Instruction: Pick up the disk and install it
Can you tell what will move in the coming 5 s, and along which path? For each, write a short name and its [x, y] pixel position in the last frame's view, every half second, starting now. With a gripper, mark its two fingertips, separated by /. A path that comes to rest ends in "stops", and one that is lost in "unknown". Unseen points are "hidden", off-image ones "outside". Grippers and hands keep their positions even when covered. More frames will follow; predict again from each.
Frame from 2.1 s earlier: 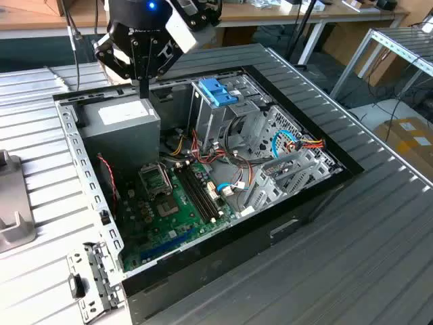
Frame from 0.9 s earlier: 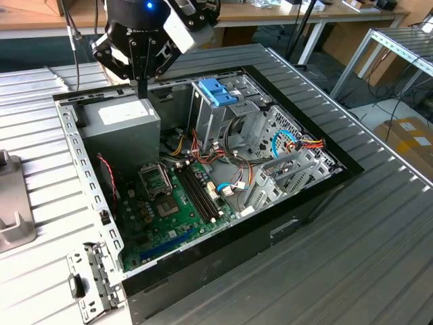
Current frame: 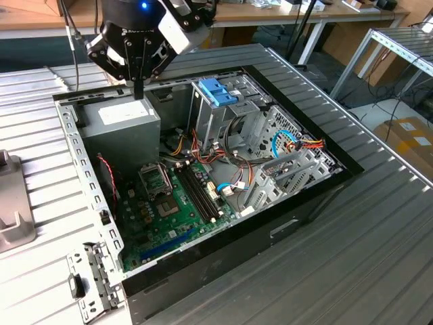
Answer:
gripper: [141, 99]/[141, 99] [140, 99]/[140, 99] [138, 99]/[138, 99] [137, 100]/[137, 100] [135, 100]/[135, 100] [133, 100]/[133, 100] [131, 101]/[131, 101] [129, 101]/[129, 101] [127, 102]/[127, 102] stops

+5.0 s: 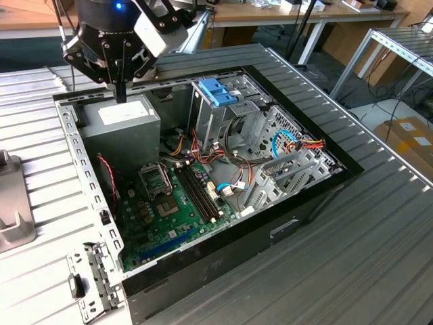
gripper: [125, 102]/[125, 102] [123, 103]/[123, 103] [121, 103]/[121, 103] [120, 103]/[120, 103] [118, 104]/[118, 104] [117, 104]/[117, 104] [115, 104]/[115, 104] [114, 105]/[114, 105] [112, 105]/[112, 105] [110, 105]/[110, 105] [108, 106]/[108, 106]

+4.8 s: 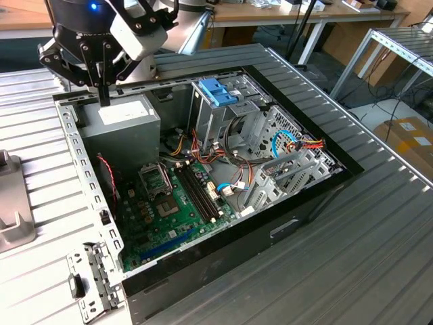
gripper: [109, 106]/[109, 106] [107, 106]/[107, 106] [105, 107]/[105, 107] [103, 107]/[102, 107] [100, 108]/[100, 108] [97, 108]/[97, 108] [94, 109]/[93, 109] [90, 110]/[90, 110] [87, 110]/[87, 110] [85, 111]/[85, 111] [81, 112]/[81, 112]

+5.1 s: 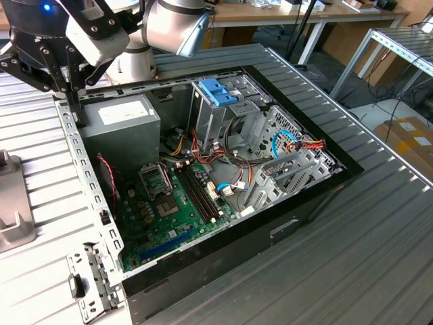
gripper: [80, 112]/[80, 112] [77, 112]/[77, 112] [74, 113]/[73, 113] [70, 114]/[70, 114] [66, 115]/[66, 115] [63, 116]/[62, 116] [58, 117]/[58, 117] [55, 117]/[55, 117] [51, 118]/[51, 118] [49, 119]/[48, 119] [46, 119]/[46, 119]

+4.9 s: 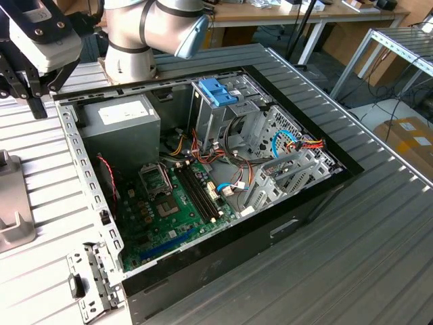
gripper: [47, 119]/[46, 119] [45, 120]/[44, 120] [42, 120]/[42, 120] [40, 120]/[40, 121] [37, 121]/[36, 121] [34, 122]/[34, 122] [31, 122]/[31, 122] [28, 123]/[28, 123] [23, 124]/[23, 124] [20, 125]/[20, 125] [17, 125]/[17, 125]

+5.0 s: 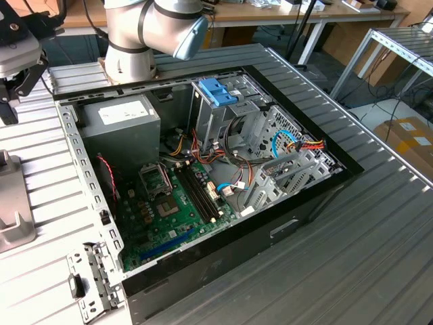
gripper: [17, 125]/[17, 125] [14, 126]/[14, 126] [12, 127]/[12, 127] [9, 127]/[9, 127] [7, 128]/[6, 128] [4, 128]/[4, 128] [1, 129]/[1, 129] outside outside outside outside

